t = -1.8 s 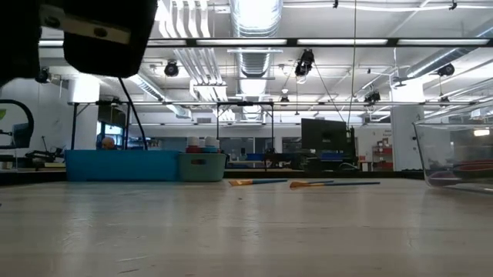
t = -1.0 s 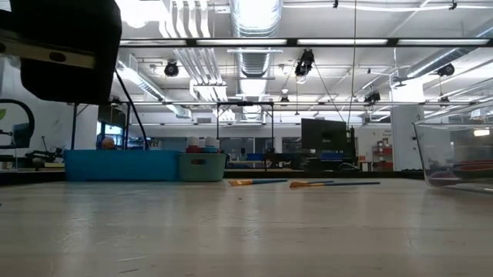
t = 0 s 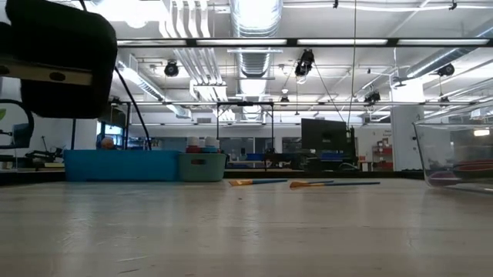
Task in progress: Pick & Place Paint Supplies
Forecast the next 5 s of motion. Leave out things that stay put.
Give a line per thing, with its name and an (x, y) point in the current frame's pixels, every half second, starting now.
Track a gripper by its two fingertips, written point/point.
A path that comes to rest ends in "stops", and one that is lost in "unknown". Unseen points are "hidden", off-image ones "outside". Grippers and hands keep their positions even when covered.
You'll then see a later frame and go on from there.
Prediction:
thin dark paintbrush: hidden hidden (146, 63) (145, 97) (141, 125) (129, 136) hidden hidden hidden hidden hidden
robot's left gripper: outside (160, 94)/(160, 94) (193, 68)/(193, 68) (180, 100)/(180, 100) (175, 121)/(175, 121) (169, 129)/(169, 129) (173, 125)/(173, 128) (186, 126)/(181, 126) (213, 139)/(212, 139) (236, 166)/(242, 166) (229, 170)/(235, 170)

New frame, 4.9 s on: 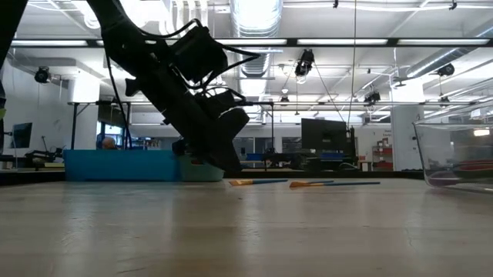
wide blue paintbrush: (258, 182) (259, 182) (259, 182) (260, 182) (262, 182) (263, 182) (263, 182) (266, 182) (267, 181) (269, 180) (264, 165)
robot's left gripper: (232, 167)/(239, 167) (227, 184)/(234, 184) (235, 183)/(241, 183) (237, 179)/(243, 179) (242, 173)/(249, 171) (241, 174)/(248, 173) (242, 184)/(250, 183) (250, 189)/(258, 189) (249, 193)/(256, 193) (248, 194)/(252, 194) (247, 175)/(247, 175)

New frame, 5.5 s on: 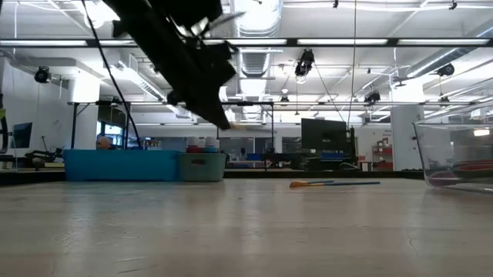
wide blue paintbrush: (249, 129) (197, 117) (161, 120) (149, 137) (139, 142) hidden hidden hidden hidden hidden hidden
robot's left gripper: (225, 123)/(225, 123) (170, 97)/(170, 97) (143, 114)/(143, 114) (127, 129)/(127, 129) (121, 133)/(121, 133) (119, 130)/(122, 132) (135, 130)/(137, 129) (158, 75)/(151, 68) (211, 79)/(210, 78) (269, 144)/(274, 147) (284, 157)/(288, 158)

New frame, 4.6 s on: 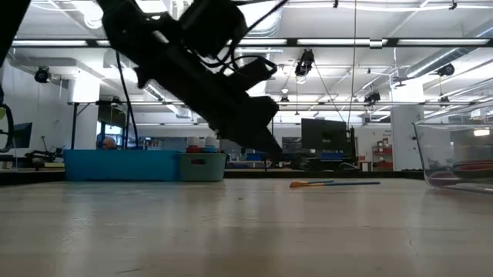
blue paintbrush with orange bristles: (311, 183) (311, 183) (311, 183) (312, 183) (300, 170) (257, 107) (168, 99) (141, 130) hidden hidden hidden
robot's left gripper: (273, 147)/(278, 149) (285, 160)/(290, 162) (287, 180)/(293, 182) (287, 186)/(287, 186) (276, 163)/(276, 164) (228, 99)/(228, 99) (147, 90)/(147, 90) (118, 112)/(118, 112) (112, 128)/(112, 129) (117, 114)/(116, 122) (166, 47)/(167, 48)
robot's right gripper: outside outside outside outside outside outside outside outside outside outside (333, 8)/(333, 8)

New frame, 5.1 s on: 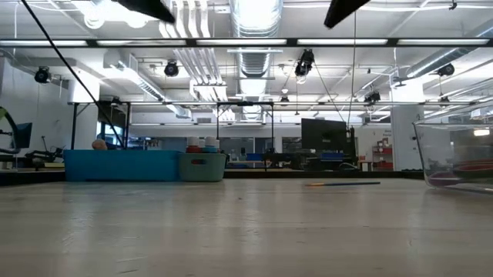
long thin blue paintbrush: (344, 184) (344, 184) (344, 184) (344, 184) (344, 184) (345, 184) (345, 184) (345, 184) (346, 184) (341, 175) (301, 129)
robot's left gripper: (174, 23)/(173, 21) outside outside stops
robot's right gripper: (327, 23)/(327, 23) (308, 86)/(308, 86) (309, 145)/(309, 145) (313, 168)/(306, 167) (319, 185)/(310, 183) (308, 180)/(299, 178) (308, 180)/(300, 179) (311, 186)/(303, 185) (315, 201)/(310, 200) (305, 183)/(305, 183) (269, 94)/(269, 94)

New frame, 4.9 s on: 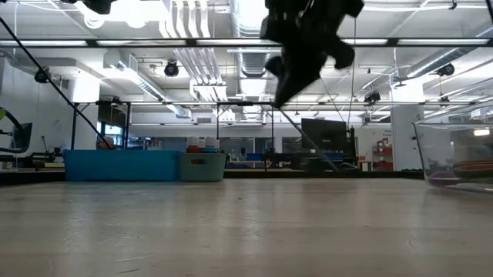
long thin blue paintbrush: (307, 139) (277, 88) (258, 59) (242, 36) (226, 24) (213, 31) (201, 48) (190, 64) (169, 90) (152, 112) (135, 142)
robot's left gripper: outside outside (219, 23)/(217, 22) (223, 7)/(220, 1) outside outside outside (215, 53)/(215, 53) (180, 90)/(180, 90) (159, 114)/(159, 115) (144, 144)/(143, 144)
robot's right gripper: (277, 114)/(277, 114) (255, 37)/(255, 37) outside outside outside outside outside outside outside (294, 13)/(278, 26) (274, 2)/(263, 19)

